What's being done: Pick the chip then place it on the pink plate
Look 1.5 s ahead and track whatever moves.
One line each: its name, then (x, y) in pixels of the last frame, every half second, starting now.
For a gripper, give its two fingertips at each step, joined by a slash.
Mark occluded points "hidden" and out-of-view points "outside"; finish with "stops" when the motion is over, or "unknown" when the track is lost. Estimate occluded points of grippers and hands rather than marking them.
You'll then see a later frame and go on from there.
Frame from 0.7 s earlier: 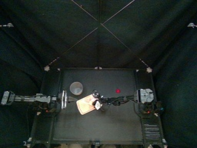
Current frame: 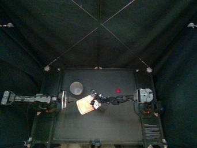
right gripper: (90, 104)/(93, 107) (99, 101)/(99, 104) (109, 102)/(110, 105) (116, 106)/(117, 109)

